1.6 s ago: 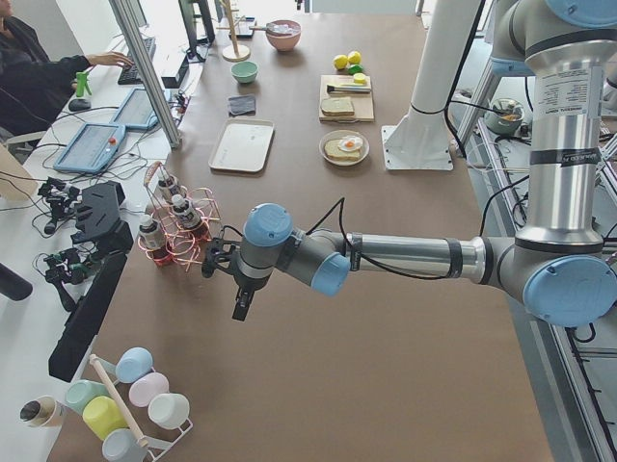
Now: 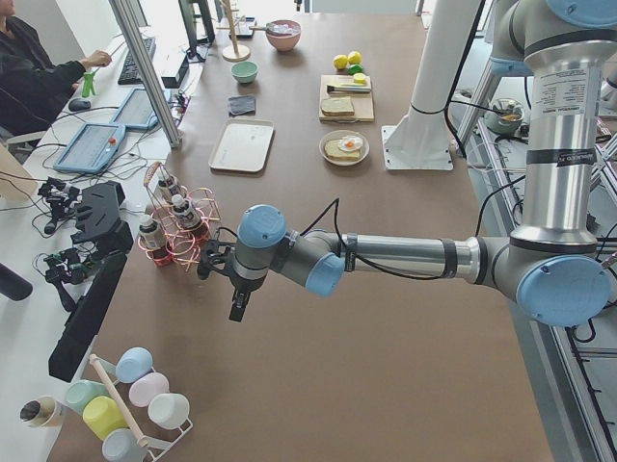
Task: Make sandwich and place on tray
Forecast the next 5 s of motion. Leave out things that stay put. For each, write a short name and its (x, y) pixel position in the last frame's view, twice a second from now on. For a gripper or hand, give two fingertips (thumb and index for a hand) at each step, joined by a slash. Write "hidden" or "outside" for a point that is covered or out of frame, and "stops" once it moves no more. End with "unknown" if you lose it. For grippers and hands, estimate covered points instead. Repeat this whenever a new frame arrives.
left gripper: (235, 321)/(236, 319) (235, 322)/(236, 319) (235, 322)/(236, 319) (236, 323)/(236, 320) (236, 323)/(237, 320) (234, 321)/(235, 318) (232, 317)/(233, 315) (231, 300)/(232, 297) (230, 262)/(231, 260) (238, 242)/(239, 240) (249, 225)/(249, 222)
right gripper: (298, 11)/(299, 10) (298, 11)/(299, 10) (298, 11)/(299, 10) (298, 11)/(299, 10) (298, 11)/(299, 10) (298, 11)/(299, 10) (298, 11)/(299, 10) (294, 15)/(295, 14) (285, 25)/(287, 24) (286, 33)/(288, 32) (290, 42)/(292, 40)

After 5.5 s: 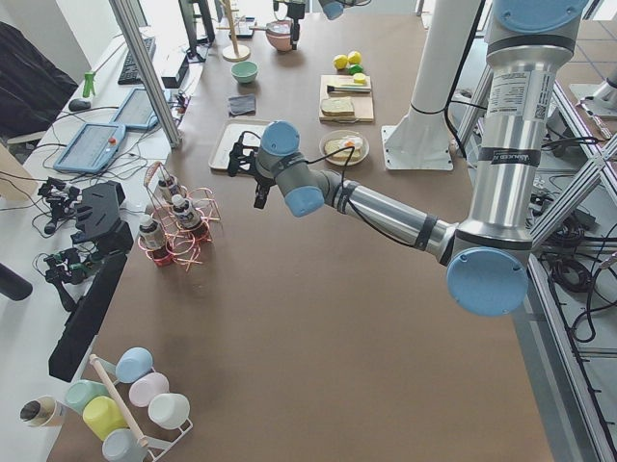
plain bread slice: (337, 107) (337, 107) (337, 107) (337, 107) (337, 107) (337, 107) (337, 107) (336, 108) (336, 110) (339, 121) (343, 135)
left gripper: (258, 209)/(259, 206) (265, 206)/(266, 203) (271, 203)/(272, 201) (271, 204)/(272, 202) (272, 206)/(273, 203) stops
right gripper: (293, 50)/(295, 48) (312, 73)/(313, 70) (330, 93)/(331, 90) (336, 96)/(337, 93) (336, 98)/(337, 96) (337, 101)/(338, 98) (337, 103)/(338, 100) (337, 102)/(338, 99) (337, 101)/(337, 98) (340, 113)/(341, 110) (345, 126)/(346, 123)

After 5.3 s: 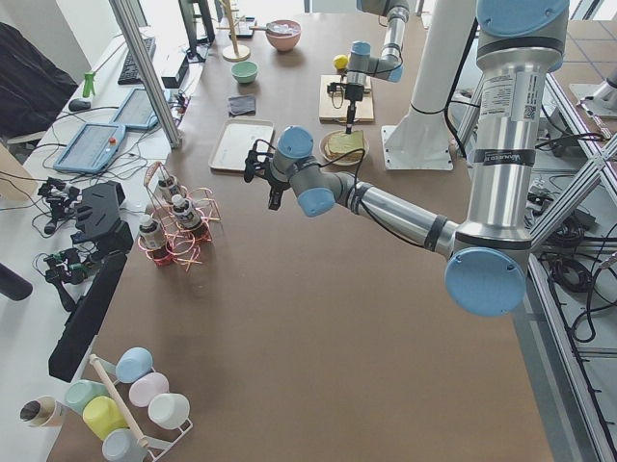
left gripper: (273, 210)/(274, 208) (273, 203)/(274, 201) (274, 196)/(275, 194) (283, 187)/(284, 185) (303, 175)/(304, 172) (323, 174)/(323, 171) (339, 173)/(338, 169) (345, 171)/(344, 167) (348, 169)/(346, 164) (348, 168)/(347, 164) (346, 161)/(344, 156)
right gripper: (348, 135)/(349, 132) (343, 126)/(344, 123) (339, 117)/(340, 114) (328, 101)/(330, 99) (312, 79)/(314, 77) (310, 75)/(312, 73) stops

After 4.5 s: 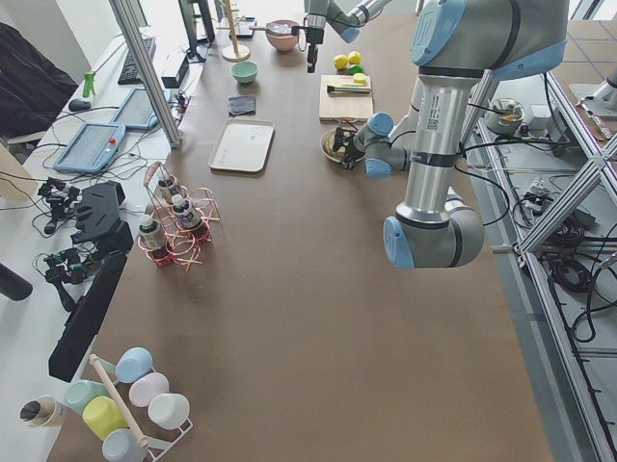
plain bread slice: (345, 143) (342, 133) (319, 128) (288, 124) (260, 122) (237, 129) (237, 132) (236, 136) stops
white plate with egg toast: (344, 146) (341, 136) (318, 131) (288, 126) (260, 125) (236, 132) (236, 135) (235, 139) stops
left gripper: (348, 167)/(347, 164) (346, 161)/(343, 155) (328, 154)/(325, 148) (305, 147)/(302, 142) (282, 143)/(278, 139) (257, 147)/(254, 143) (254, 149)/(251, 145) (252, 151)/(249, 146) (256, 157)/(253, 153) (268, 168)/(264, 165) (280, 180)/(275, 178)
right gripper: (309, 73)/(311, 71) (309, 73)/(311, 71) (310, 73)/(312, 71) (311, 72)/(313, 70) (312, 71)/(314, 69) (311, 71)/(313, 69) (310, 72)/(312, 70) (309, 74)/(311, 72) (306, 71)/(308, 69) (301, 66)/(303, 64) (295, 60)/(297, 58)

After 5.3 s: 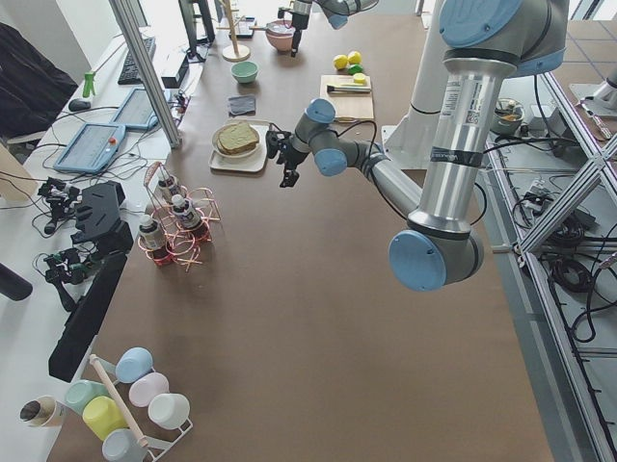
left gripper: (288, 187)/(282, 186) (274, 228)/(271, 226) (259, 268)/(260, 266) (256, 289)/(257, 286) (256, 305)/(257, 301) (256, 316)/(257, 312) (258, 316)/(258, 312) (258, 315)/(259, 311) (257, 314)/(258, 310) (256, 313)/(257, 309) (251, 308)/(252, 304)
right gripper: (292, 57)/(294, 55) (297, 36)/(299, 35) (303, 16)/(304, 14) (306, 12)/(307, 11) stops
person's hand: outside outside outside outside outside outside outside (76, 77)/(83, 81) (93, 66)/(101, 69) (110, 56)/(120, 56) (117, 52)/(127, 51)

